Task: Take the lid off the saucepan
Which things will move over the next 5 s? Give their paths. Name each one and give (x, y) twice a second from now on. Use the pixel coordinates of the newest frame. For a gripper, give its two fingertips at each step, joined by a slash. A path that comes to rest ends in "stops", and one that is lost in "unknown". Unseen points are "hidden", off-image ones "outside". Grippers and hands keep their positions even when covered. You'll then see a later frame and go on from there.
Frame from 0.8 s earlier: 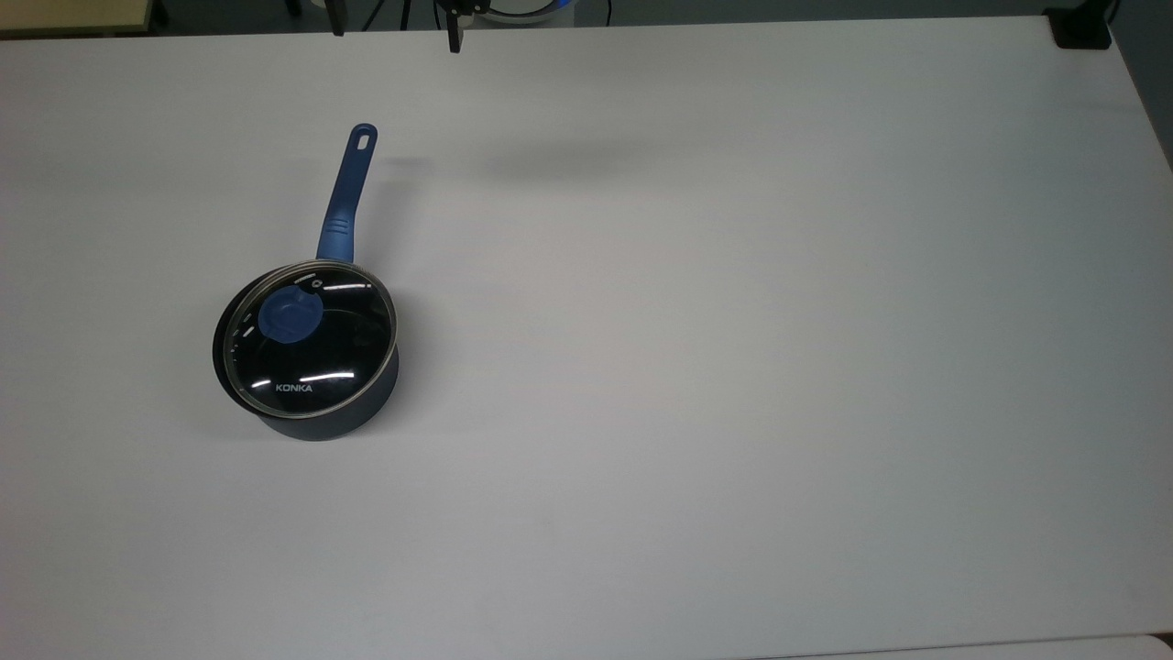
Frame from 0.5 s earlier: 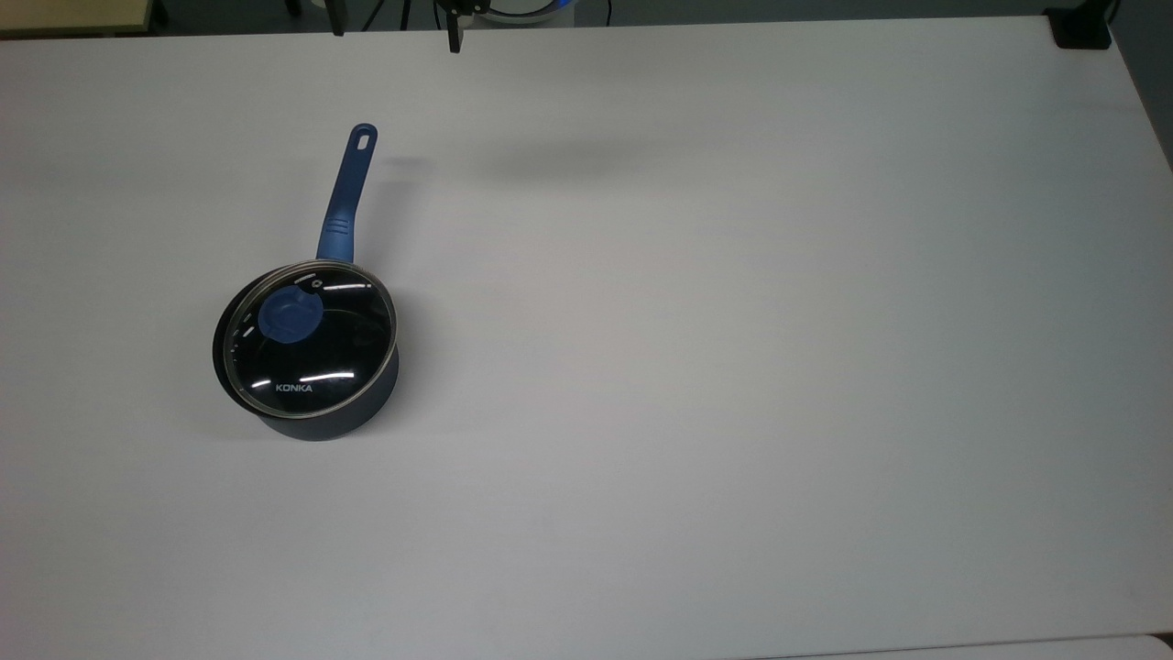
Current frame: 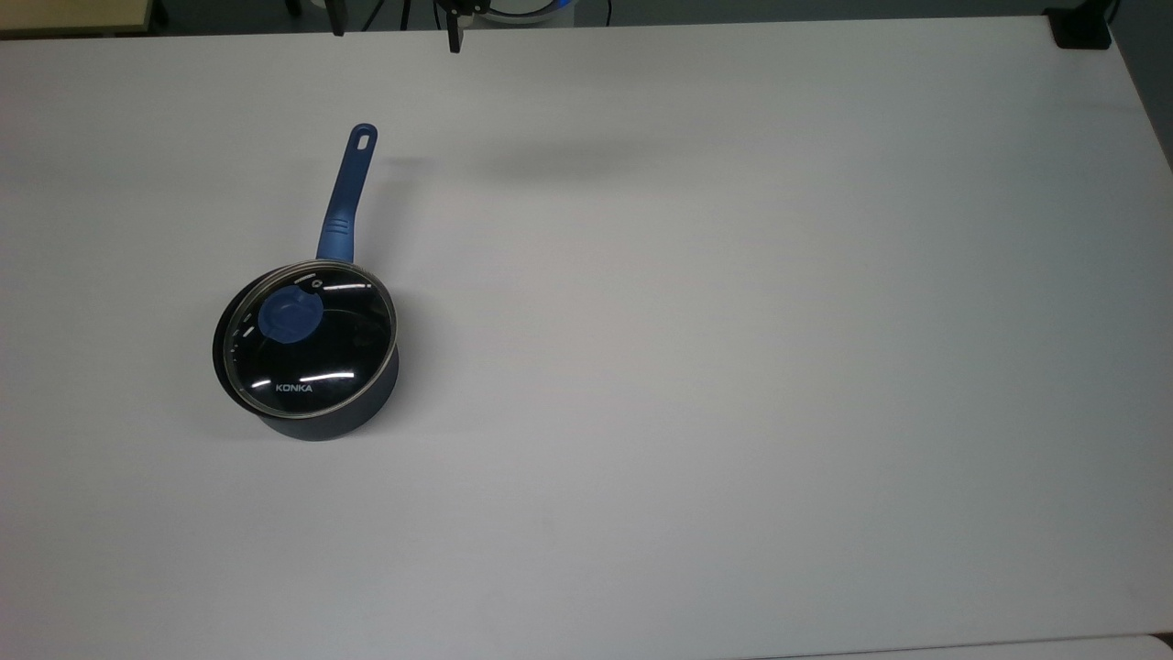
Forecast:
glass lid with blue knob: (310, 339) (310, 339) (310, 339) (310, 339) (310, 339) (364, 282) (422, 223) (545, 170) (534, 222) (526, 243) (526, 244)
gripper: (345, 34)/(450, 47) (310, 50)/(415, 62) (197, 189)/(294, 213) (236, 306)/(306, 346) (258, 322)/(321, 358) (285, 330)/(328, 355) (355, 217)/(407, 238) (506, 176)/(557, 185) (500, 228)/(546, 238) (480, 235)/(554, 257) (444, 122)/(531, 162)

